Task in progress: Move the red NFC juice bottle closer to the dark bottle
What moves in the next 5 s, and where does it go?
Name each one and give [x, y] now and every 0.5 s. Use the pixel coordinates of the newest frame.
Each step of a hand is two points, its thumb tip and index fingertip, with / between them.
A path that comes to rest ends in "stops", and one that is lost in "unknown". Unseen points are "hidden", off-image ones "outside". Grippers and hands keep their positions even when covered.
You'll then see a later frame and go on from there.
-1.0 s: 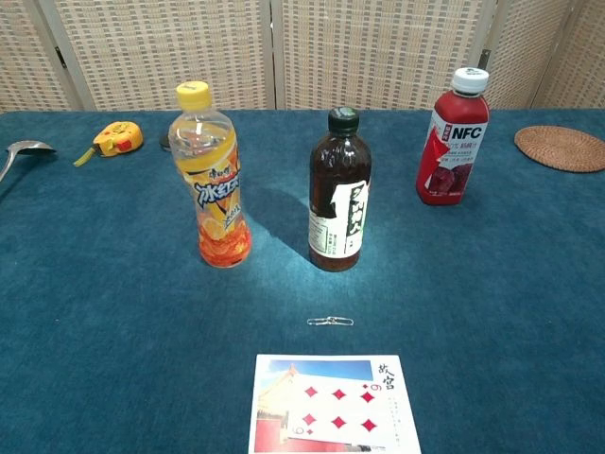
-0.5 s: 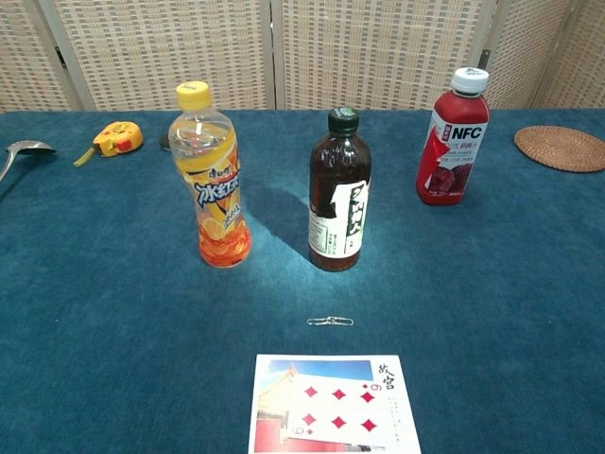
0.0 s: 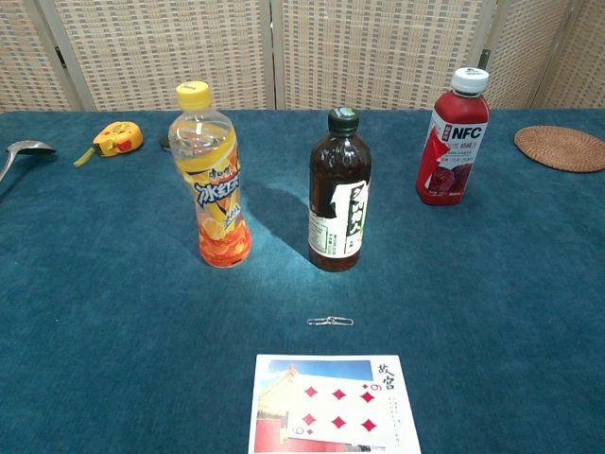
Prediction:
red NFC juice bottle: [453, 141] [453, 141] [453, 141] [453, 141] [453, 141] [447, 142] [458, 134] [471, 144] [471, 178] [464, 199] [459, 204]
five-fingered robot hand: outside [568, 104]/[557, 41] [529, 115]/[520, 61] [490, 143]/[474, 85] [467, 159]/[454, 102] [449, 172]/[440, 119] [440, 159]/[445, 110] [451, 173]/[457, 115] [454, 207]/[458, 147] [448, 227]/[450, 165] [451, 236]/[433, 145]

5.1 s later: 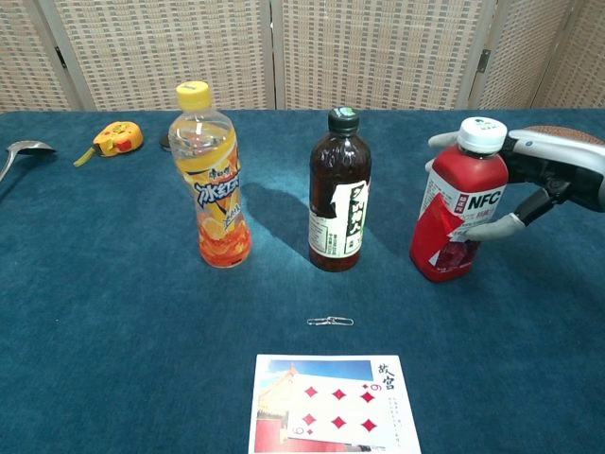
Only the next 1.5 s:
five-fingered robot hand: [452, 237]/[430, 142] [518, 221]/[468, 115] outside outside

